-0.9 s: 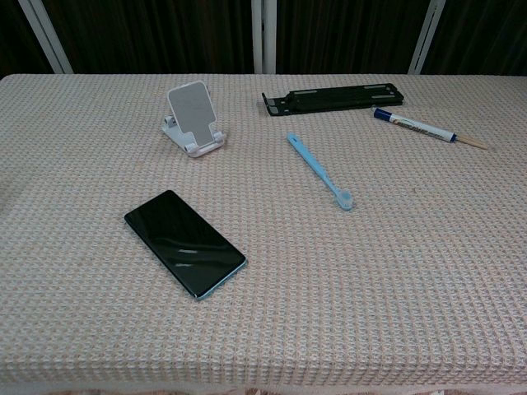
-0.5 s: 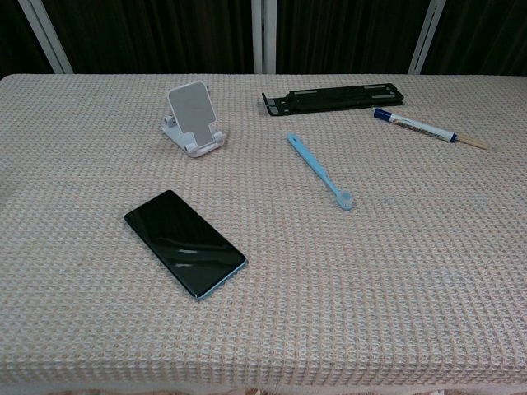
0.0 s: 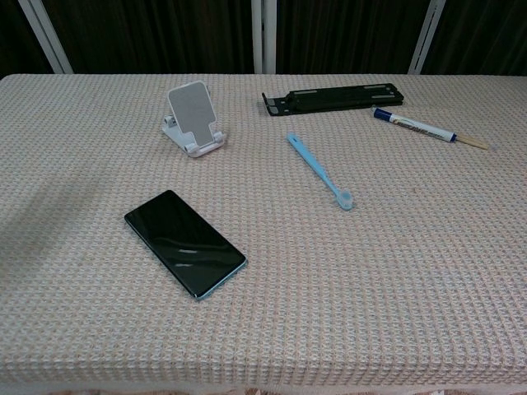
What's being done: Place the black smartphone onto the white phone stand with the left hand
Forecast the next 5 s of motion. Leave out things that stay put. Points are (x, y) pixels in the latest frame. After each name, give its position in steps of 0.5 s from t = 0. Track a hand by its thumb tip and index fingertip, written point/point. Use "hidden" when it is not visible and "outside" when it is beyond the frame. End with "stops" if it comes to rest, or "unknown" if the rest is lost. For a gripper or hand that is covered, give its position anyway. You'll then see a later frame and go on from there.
black smartphone: (185, 243) (185, 243) (185, 243) (185, 243) (185, 243) (182, 245) (180, 246) (182, 244) (184, 235) (180, 223) (157, 137)
left robot hand: outside (93, 230)/(197, 162) (119, 253)/(217, 200) (140, 261)/(229, 217) (147, 261)/(221, 223) (149, 263)/(212, 230) (149, 264)/(209, 232) (152, 261)/(210, 226) (154, 255)/(211, 217) (152, 244)/(207, 207) (129, 155)/(189, 124)

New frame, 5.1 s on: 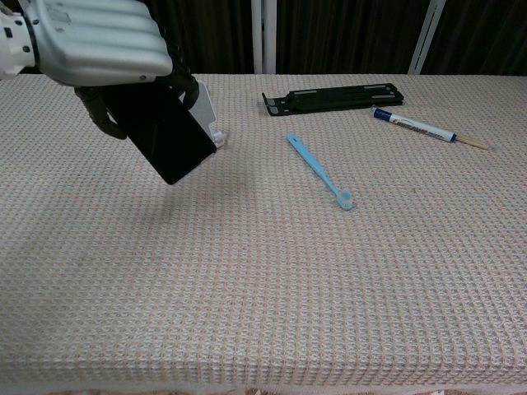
black smartphone: (152, 119) (185, 72) (190, 72) (179, 79) (188, 89) (191, 91) (192, 92) (187, 93) (188, 93) (195, 92) (187, 91)
left robot hand: (124, 137)/(185, 108) (153, 78)/(217, 64) (161, 77)/(222, 69) (153, 85)/(210, 78) (161, 95)/(217, 89) (163, 98)/(218, 92) (164, 100)/(217, 93) (159, 100)/(214, 95) (160, 100)/(217, 95) (172, 101)/(240, 95) (162, 101)/(237, 91)

